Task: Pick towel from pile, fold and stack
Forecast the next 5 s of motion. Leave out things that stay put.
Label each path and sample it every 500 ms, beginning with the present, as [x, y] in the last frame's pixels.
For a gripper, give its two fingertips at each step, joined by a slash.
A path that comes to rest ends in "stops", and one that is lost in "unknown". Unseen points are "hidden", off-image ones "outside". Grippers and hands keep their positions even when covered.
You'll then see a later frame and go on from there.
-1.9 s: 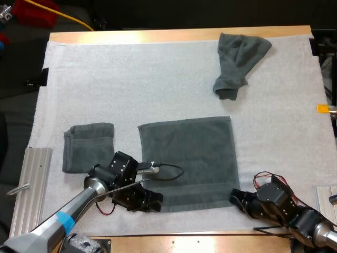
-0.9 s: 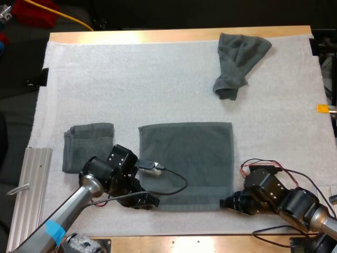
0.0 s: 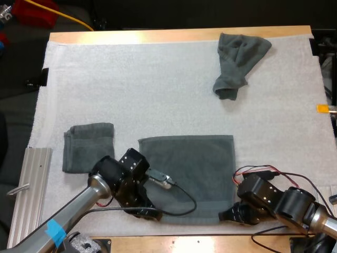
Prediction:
dark gray towel: [187, 180] [187, 169] [187, 162] [187, 158] stops
robot's left gripper: [152, 213]/[152, 213] [154, 190]/[154, 190] [156, 170]/[157, 170] [156, 158]/[157, 158] [153, 159]/[153, 158] [151, 155]/[155, 151] [149, 150]/[158, 142] [147, 147]/[161, 137] [145, 136]/[159, 129] [139, 135]/[154, 130] [130, 149]/[146, 149]
robot's right gripper: [231, 211]/[233, 211] [225, 186]/[226, 186] [221, 162]/[222, 162] [221, 156]/[222, 156] [221, 150]/[223, 151] [224, 146]/[225, 147] [223, 135]/[224, 136] [219, 130]/[237, 134] [218, 133]/[238, 133] [227, 140]/[248, 136] [235, 146]/[257, 141]

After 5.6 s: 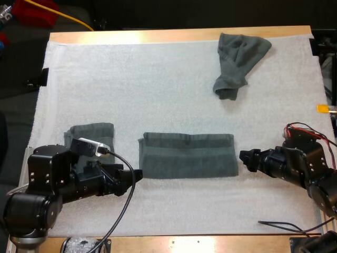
dark gray towel: [188, 156] [188, 156] [188, 156] [188, 156] [188, 156] [188, 156] [188, 156] [191, 156] [195, 157] [198, 157] [201, 157]
robot's left gripper: [125, 168]/[142, 169] [121, 171]/[140, 171] [121, 171]/[140, 171] [121, 171]/[140, 171] [121, 174]/[140, 173] stops
robot's right gripper: [242, 155]/[265, 149] [243, 154]/[270, 148] [247, 150]/[273, 146] [246, 142]/[264, 141] [239, 151]/[253, 152] [226, 155]/[240, 157] [210, 155]/[226, 157] [212, 158]/[221, 159] [226, 161]/[227, 161] [251, 157]/[252, 157] [240, 155]/[241, 154]

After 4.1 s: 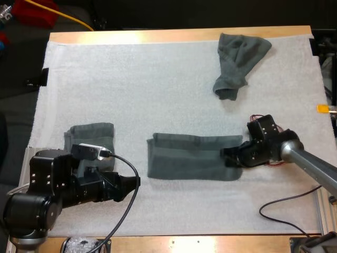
robot's right gripper: [230, 161]/[231, 161] [252, 156]/[253, 156] [234, 157]/[235, 157] [206, 153]/[206, 153] [202, 156]/[203, 156] [193, 161]/[193, 160] [188, 156]/[189, 156] [176, 161]/[187, 158] [170, 159]/[181, 155] [167, 166]/[178, 161] [179, 159]/[198, 149]

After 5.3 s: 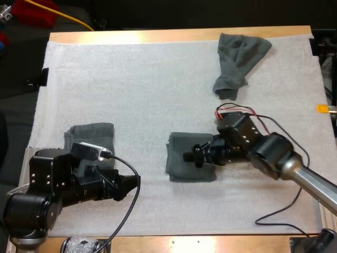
robot's left gripper: [121, 173]/[140, 174] [123, 160]/[142, 161] [131, 145]/[149, 142] [149, 154]/[166, 150] [157, 154]/[173, 148] [159, 155]/[175, 148] [162, 159]/[177, 150] [177, 163]/[193, 155] [186, 166]/[198, 161] [191, 164]/[192, 163] [192, 158]/[193, 157]
robot's right gripper: [186, 157]/[208, 144] [201, 157]/[225, 143] stops

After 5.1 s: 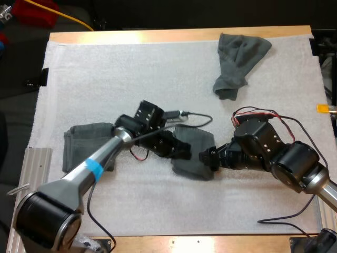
dark gray towel: [193, 153] [168, 144] [144, 139] [122, 140] [105, 131] [98, 132] [96, 138] [95, 141] [91, 142] [84, 144] [82, 145]
robot's left gripper: [192, 153]/[193, 153] [170, 137]/[171, 137] [138, 136]/[140, 136] [119, 138]/[120, 138] [98, 126]/[100, 126] [94, 128]/[96, 128] [96, 136]/[98, 136] [89, 138]/[91, 138] [83, 142]/[85, 142] [69, 143]/[82, 142] [56, 142]/[80, 140]
robot's right gripper: [201, 157]/[226, 143] [201, 157]/[226, 142] [201, 157]/[226, 142] [201, 157]/[225, 142] [191, 158]/[212, 143] [187, 157]/[208, 142] stops

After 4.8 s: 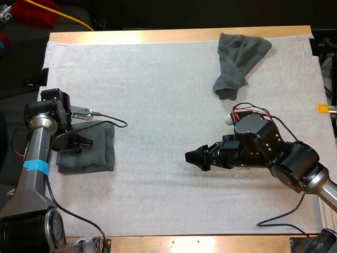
robot's left gripper: [53, 144]/[77, 143] [75, 130]/[97, 124] [78, 128]/[100, 122] [81, 132]/[102, 127] [70, 137]/[94, 131] [77, 158]/[100, 151] [78, 157]/[101, 150] [70, 129]/[95, 123] [66, 127]/[93, 123] [75, 129]/[102, 128] [70, 131]/[99, 131]
robot's right gripper: [187, 157]/[208, 143] [187, 157]/[208, 143] [187, 157]/[208, 143] [187, 157]/[208, 143] [187, 157]/[208, 143] [187, 158]/[207, 144] [187, 158]/[207, 144] [187, 154]/[209, 139] [222, 129]/[247, 118] [273, 119]/[302, 117] [293, 120]/[326, 116]

